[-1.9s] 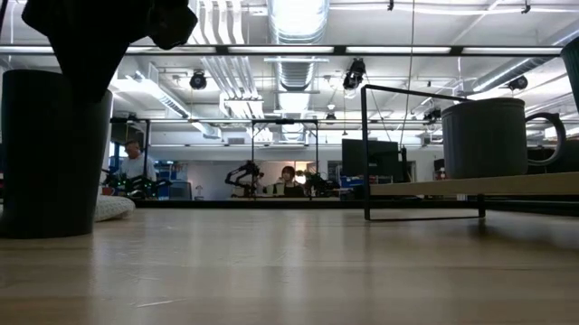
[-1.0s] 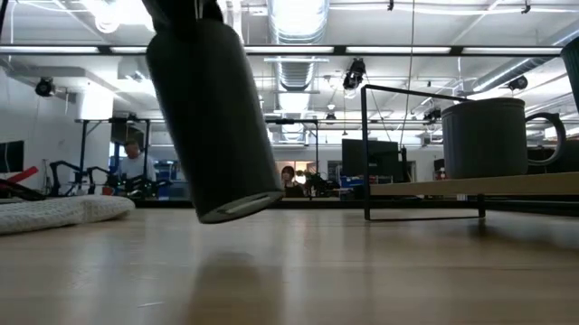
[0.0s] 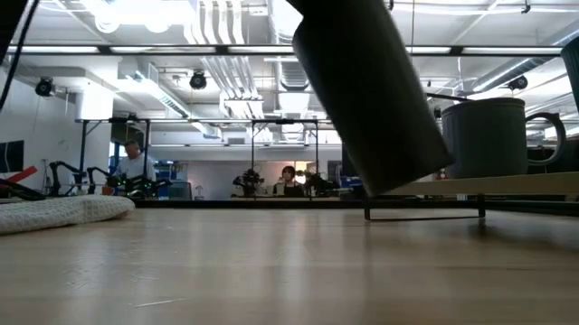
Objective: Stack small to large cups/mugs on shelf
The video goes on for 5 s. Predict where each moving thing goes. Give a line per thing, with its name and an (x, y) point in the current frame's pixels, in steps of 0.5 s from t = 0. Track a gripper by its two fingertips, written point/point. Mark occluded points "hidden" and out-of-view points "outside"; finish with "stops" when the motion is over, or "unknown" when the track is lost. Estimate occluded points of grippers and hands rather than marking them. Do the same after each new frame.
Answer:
tall black cup: (369, 92) (382, 99) (382, 122) (390, 137) (411, 138) (432, 139) (445, 140) stops
robot's left gripper: (313, 20)/(313, 20) (324, 18)/(324, 18) (320, 56)/(320, 56) (335, 53)/(334, 49) (390, 23)/(389, 9) (400, 28)/(401, 15) outside outside outside stops
robot's right gripper: outside outside outside outside outside outside outside outside outside (443, 12)/(441, 28) outside/(436, 18)

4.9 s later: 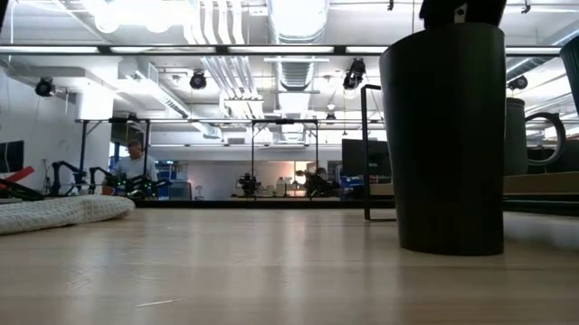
tall black cup: (445, 140) (445, 140) (445, 140) (447, 141) (454, 97) (464, 42) hidden hidden hidden hidden hidden
robot's right gripper: outside/(431, 18) outside/(430, 11) (421, 22)/(421, 47) (431, 43)/(430, 65) (436, 58)/(435, 69) (430, 5)/(430, 5) outside outside outside outside outside

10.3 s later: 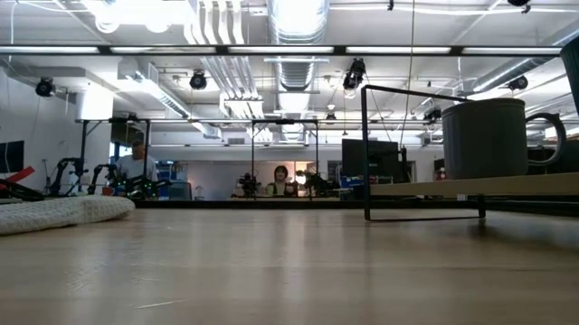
robot's left gripper: outside outside outside outside outside outside outside (124, 12)/(116, 2) (139, 56)/(133, 48) (141, 80)/(136, 74) (141, 87)/(136, 81)
robot's right gripper: outside outside outside outside outside outside outside (487, 8)/(482, 13) (487, 8)/(482, 14) (486, 19)/(481, 24) (484, 38)/(480, 42)

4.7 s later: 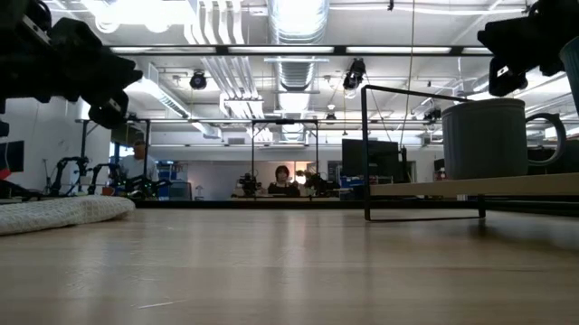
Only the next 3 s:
robot's right gripper: (485, 29)/(480, 33) (484, 41)/(479, 45) stops

